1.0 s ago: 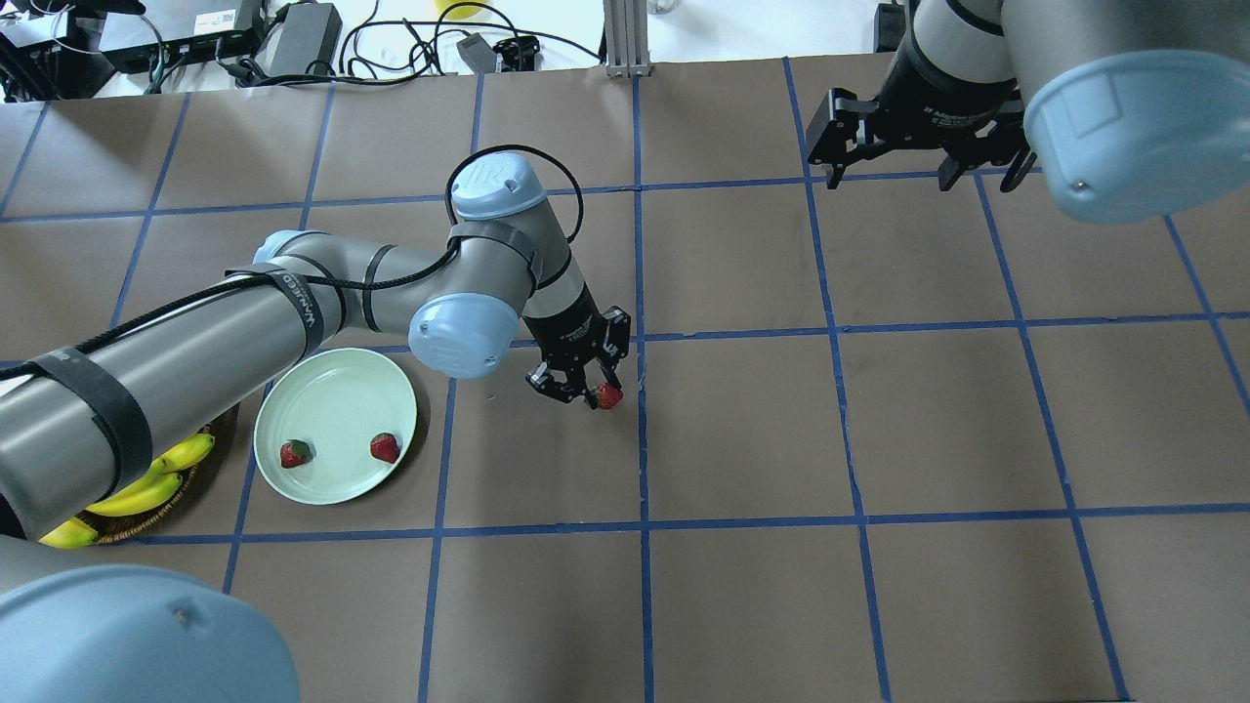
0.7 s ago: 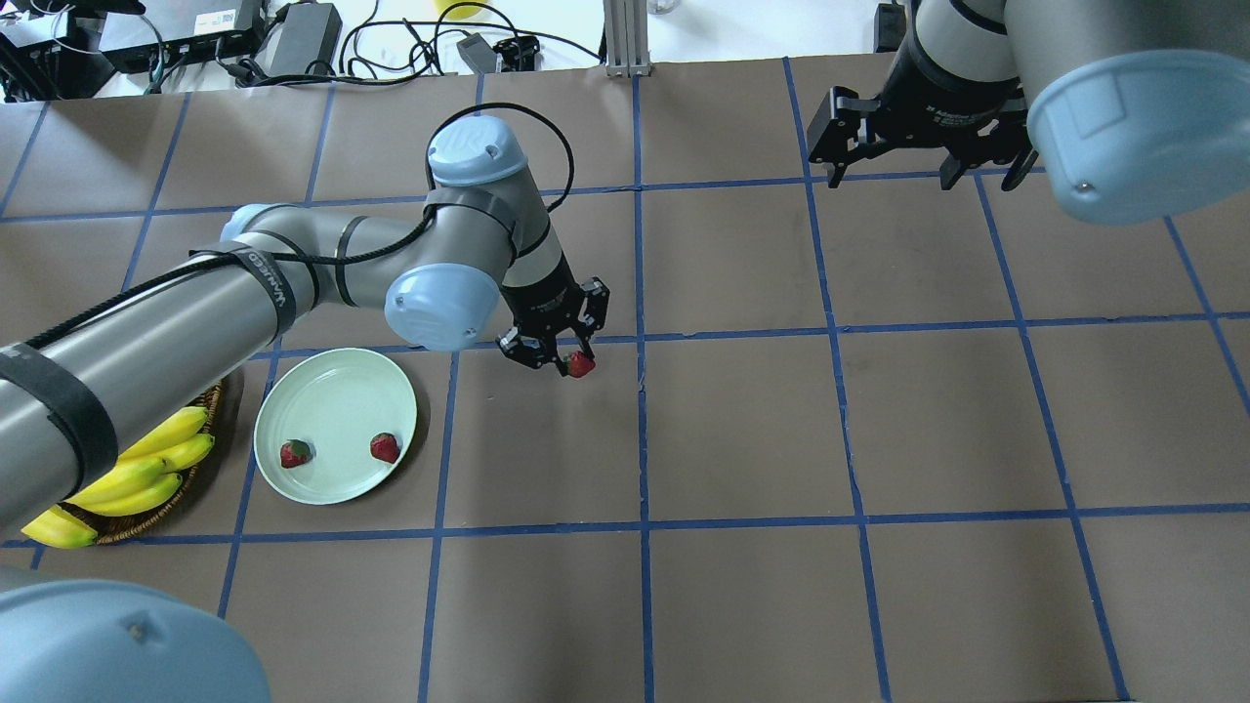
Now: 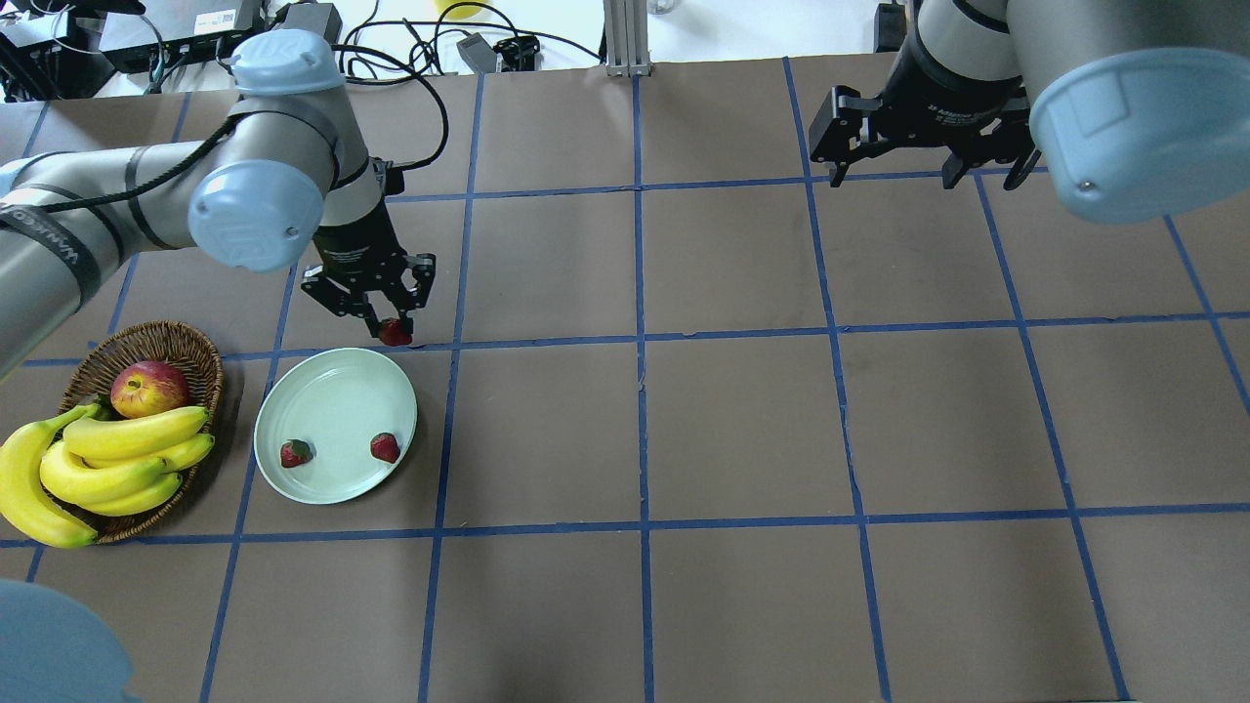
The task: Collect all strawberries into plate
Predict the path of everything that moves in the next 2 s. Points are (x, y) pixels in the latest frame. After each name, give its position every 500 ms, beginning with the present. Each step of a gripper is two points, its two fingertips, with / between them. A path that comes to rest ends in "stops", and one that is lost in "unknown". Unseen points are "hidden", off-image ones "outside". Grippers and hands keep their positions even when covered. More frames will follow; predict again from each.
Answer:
red strawberry: (394, 332) (316, 365) (340, 409) (353, 464) (357, 471)
robot's left gripper: (381, 334)/(409, 330) (291, 366)/(320, 369) (283, 361)/(342, 366) (239, 272)/(324, 277) (188, 210)/(291, 207)

